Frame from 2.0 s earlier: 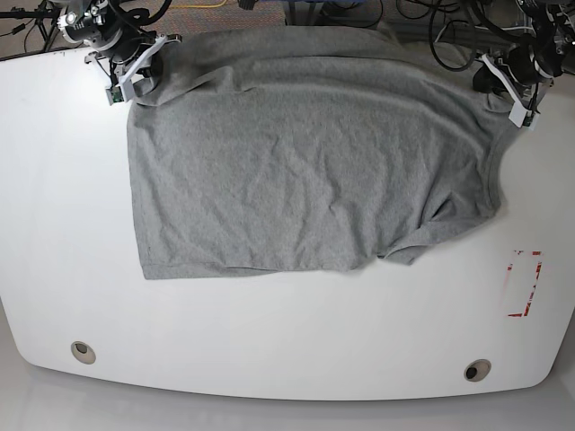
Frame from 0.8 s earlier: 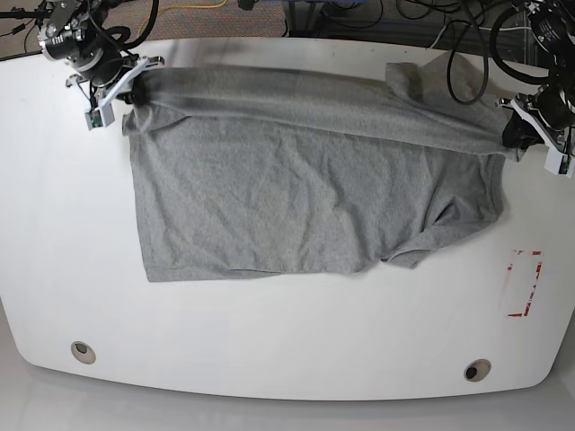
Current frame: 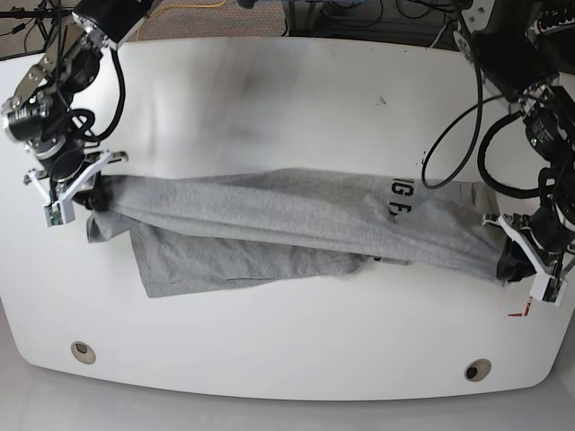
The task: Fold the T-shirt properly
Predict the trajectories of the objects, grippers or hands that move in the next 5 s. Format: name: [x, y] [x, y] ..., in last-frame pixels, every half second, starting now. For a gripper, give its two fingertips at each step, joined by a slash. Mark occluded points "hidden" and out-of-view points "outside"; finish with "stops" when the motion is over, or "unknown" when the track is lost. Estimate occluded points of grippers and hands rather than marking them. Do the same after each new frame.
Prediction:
grey T-shirt: [301, 226] [274, 237] [261, 241] [257, 242] [259, 242] [259, 242] [259, 242] [258, 242] [258, 242] [265, 242] [268, 243]
robot's left gripper: [505, 283]/[500, 281] [508, 368]/[502, 366] [499, 357]/[493, 356] [446, 273]/[411, 265] [384, 241]/[356, 244] [370, 243]/[343, 248] [356, 252]/[331, 257] [347, 247]/[322, 253] [335, 258]/[332, 259] [350, 265]/[349, 266] [354, 268]/[353, 269]
robot's right gripper: [101, 204]/[99, 204] [78, 279]/[75, 279] [76, 304]/[74, 304] [88, 282]/[85, 283] [93, 273]/[90, 274] [92, 270]/[90, 270] [96, 268]/[94, 269] [99, 268]/[97, 269] [99, 268]/[97, 269] [98, 268]/[96, 269] [103, 262]/[101, 263]

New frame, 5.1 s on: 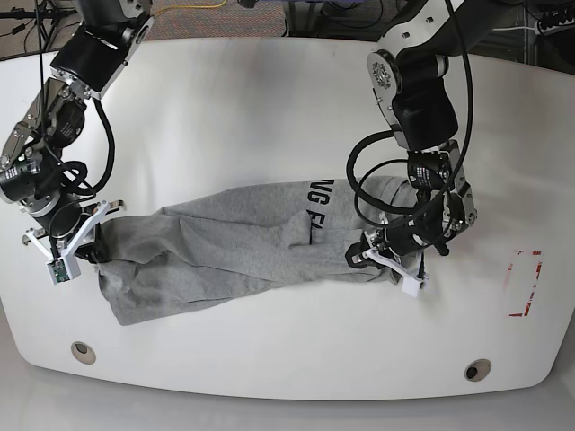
grey T-shirt: [269, 243] [273, 243] [279, 243] [298, 251] [319, 285] [334, 333] [344, 376] [330, 389] [338, 377] [343, 344] [332, 296]
robot's left gripper: [359, 272]/[358, 272] [374, 269]/[373, 269] [388, 264]/[387, 264] [420, 308]/[419, 308] [446, 368]/[445, 368] [501, 399]/[500, 399] outside outside outside outside [522, 351]/[521, 351]
robot's right gripper: [104, 261]/[102, 262] [100, 259]/[98, 260] [107, 259]/[105, 259] [114, 286]/[112, 287] [105, 347]/[103, 347] [92, 408]/[89, 409] outside outside outside [75, 413]/[72, 414] [110, 290]/[108, 291]

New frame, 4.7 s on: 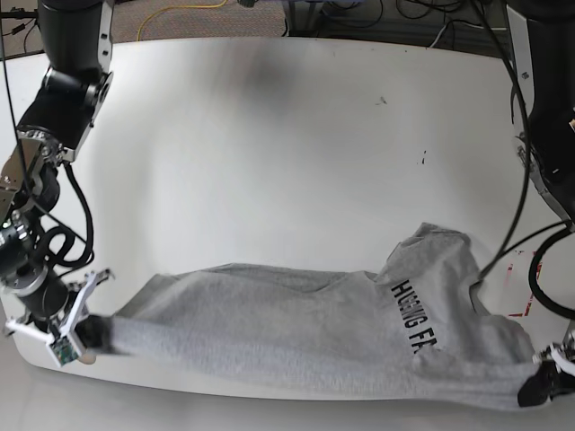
grey T-shirt: [346, 328] [323, 275] [317, 226] [310, 178] [302, 220] [378, 261] [454, 291] [481, 306] [464, 315] [397, 340] [287, 347]
robot's left gripper: [532, 418]/[531, 418] [510, 305]/[509, 305] [492, 187]/[492, 187] [496, 141]/[495, 141] [504, 249]/[503, 248] [535, 352]/[534, 351] outside [548, 429]/[547, 429] outside outside outside
robot's right gripper: [84, 355]/[81, 356] [118, 254]/[116, 255] [125, 186]/[123, 187] [132, 134]/[130, 135] [111, 191]/[109, 191] [66, 281]/[64, 282] [56, 346]/[54, 348] [69, 335]/[67, 336] [93, 304]/[91, 305] [87, 271]/[85, 272] [73, 256]/[71, 257]

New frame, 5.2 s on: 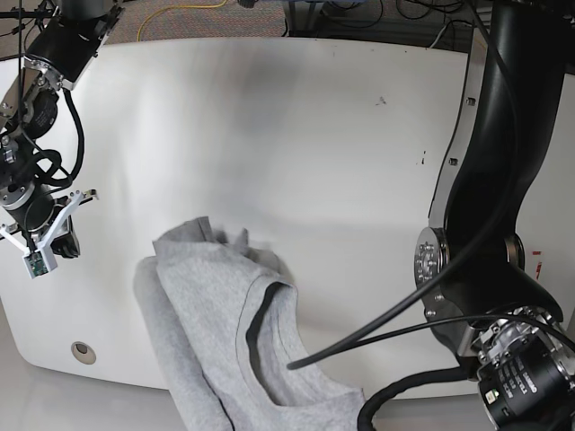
grey T-shirt: [238, 341] [310, 283] [319, 229] [323, 222] [327, 215] [328, 214] [328, 214] [328, 214] [328, 214] [329, 211] [326, 236]
robot's left gripper: outside outside [448, 304]/[447, 304] [471, 266]/[471, 266] [493, 237]/[493, 236] [490, 221]/[489, 221] [489, 222]/[488, 222] [488, 217]/[487, 216] [488, 217]/[487, 217] [489, 228]/[488, 227] [487, 271]/[486, 271]
robot's right gripper: [73, 256]/[71, 257] [84, 254]/[82, 254] [94, 245]/[92, 246] [118, 242]/[116, 242] [157, 241]/[125, 247] [179, 257]/[145, 261] [199, 255]/[169, 255] [206, 248]/[177, 246] [193, 249]/[192, 249] [174, 260]/[173, 260] [130, 276]/[128, 276]

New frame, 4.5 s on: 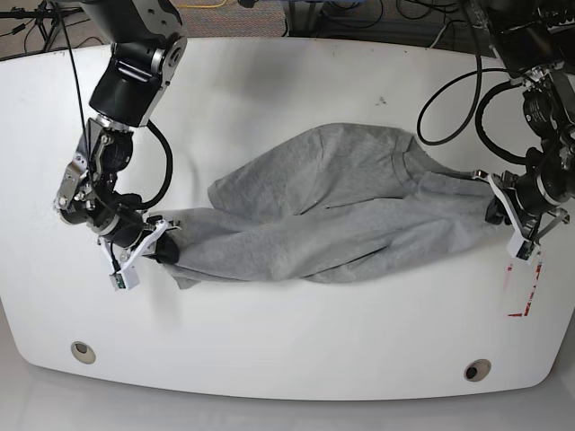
grey T-shirt: [329, 211] [326, 236] [323, 260] [323, 346] [296, 382] [306, 355] [314, 324] [312, 275] [311, 226] [313, 205] [319, 203]
robot's left gripper: [489, 228]/[488, 227] [487, 271]/[486, 271] [500, 354]/[499, 354] outside outside outside [489, 369]/[488, 369] [476, 237]/[475, 237] [482, 168]/[482, 167] [497, 112]/[496, 111] [498, 167]/[497, 166]
robot's right gripper: [174, 260]/[173, 260] [130, 276]/[128, 276] [81, 331]/[79, 331] [49, 421]/[48, 421] outside outside [63, 294]/[62, 295] [87, 196]/[86, 196] [109, 136]/[108, 136] [117, 112]/[116, 112] [119, 113]/[118, 114]

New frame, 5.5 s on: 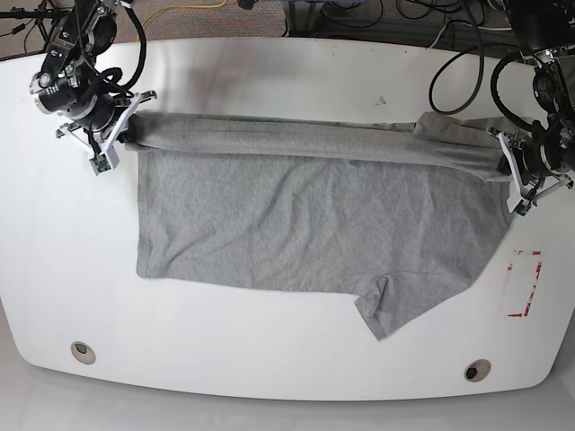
grey T-shirt: [322, 212] [322, 212] [322, 212] [322, 212] [322, 212] [322, 212] [322, 212] [322, 212] [321, 212] [319, 179] [315, 154]
robot's left gripper: [503, 178]/[502, 177] [481, 184]/[480, 183] [481, 191]/[467, 182] [508, 213]/[476, 196] [560, 190]/[526, 180] [558, 177]/[523, 172] [545, 154]/[514, 152] [525, 162]/[494, 159] [500, 161]/[498, 160] [501, 126]/[499, 126] [504, 104]/[503, 103]
robot's right gripper: [127, 139]/[126, 139] [131, 139]/[130, 139] [145, 139]/[119, 145] [147, 149]/[99, 161] [138, 135]/[92, 139] [156, 130]/[114, 132] [168, 134]/[141, 136] [160, 133]/[151, 134] [157, 133]/[154, 133] [144, 110]/[140, 110] [132, 90]/[129, 91]

